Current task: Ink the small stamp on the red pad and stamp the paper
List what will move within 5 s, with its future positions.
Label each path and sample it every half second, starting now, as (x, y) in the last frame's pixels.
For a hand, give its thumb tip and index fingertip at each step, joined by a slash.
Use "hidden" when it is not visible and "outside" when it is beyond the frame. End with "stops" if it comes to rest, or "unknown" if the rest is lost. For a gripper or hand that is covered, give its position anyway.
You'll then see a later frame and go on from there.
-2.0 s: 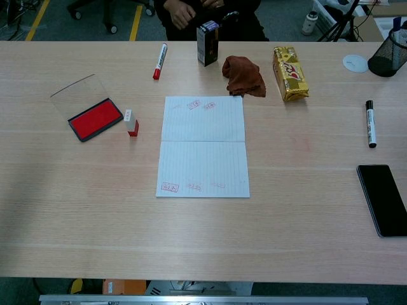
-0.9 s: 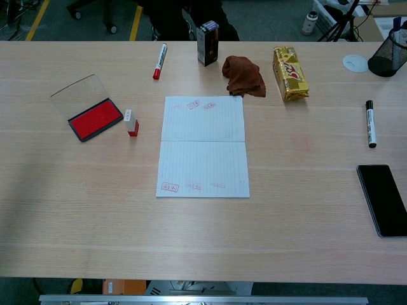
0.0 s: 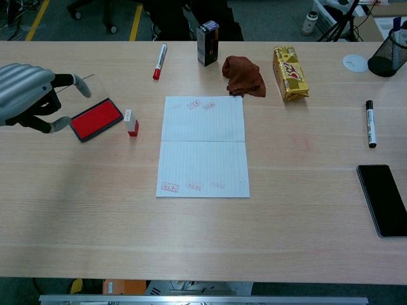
small white and red stamp: (131, 123) (131, 123) (131, 123) (131, 124) (130, 126) (127, 128) stops
grey robot hand: (69, 119)/(89, 95) (95, 115)/(116, 91) (109, 119)/(130, 99) (113, 123)/(132, 107) (106, 128)/(124, 117) (98, 131)/(116, 119) (105, 124)/(125, 109) (108, 132)/(127, 118) (108, 135)/(126, 122) stops

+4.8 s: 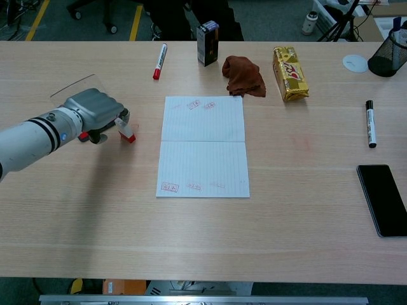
grey robot hand: (106, 137)/(123, 126) (109, 136)/(127, 123) (108, 129)/(126, 113) (110, 128)/(126, 113) (113, 135)/(125, 123) (115, 136)/(126, 126) (118, 136)/(127, 127) (119, 137)/(129, 129) (121, 137)/(129, 130) stops

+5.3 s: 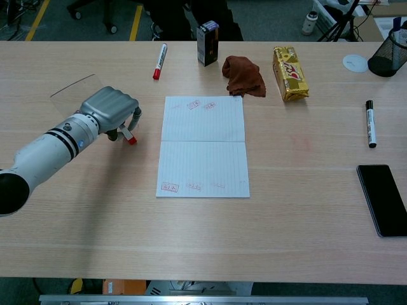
small white and red stamp: (128, 133) (116, 120) (107, 115) (103, 115) (104, 114) (106, 114) (106, 112) (115, 111) (144, 121) (176, 148) (179, 156)
grey robot hand: (123, 134)/(130, 130) (109, 121)/(116, 116) (100, 115)/(107, 111) (97, 115)/(104, 110) (99, 114)/(105, 109) (101, 114)/(108, 110) (102, 112)/(109, 109) (109, 110)/(116, 106) (137, 121)/(146, 116) (169, 145)/(179, 142) (173, 153)/(183, 150)

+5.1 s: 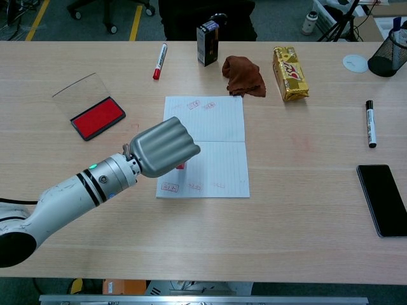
small white and red stamp: (179, 158) (176, 163) (176, 162) (173, 161) (169, 155) (164, 141) (149, 126) (135, 123) (131, 127) (133, 133) (134, 134)
grey robot hand: (174, 155)/(184, 152) (170, 161)/(180, 159) (170, 160)/(181, 157) (167, 158)/(178, 155) (164, 150)/(175, 148) (158, 137)/(169, 133) (143, 122)/(154, 118) (128, 119)/(139, 114) (125, 125)/(134, 120) (127, 132)/(138, 126) (124, 133)/(144, 119)

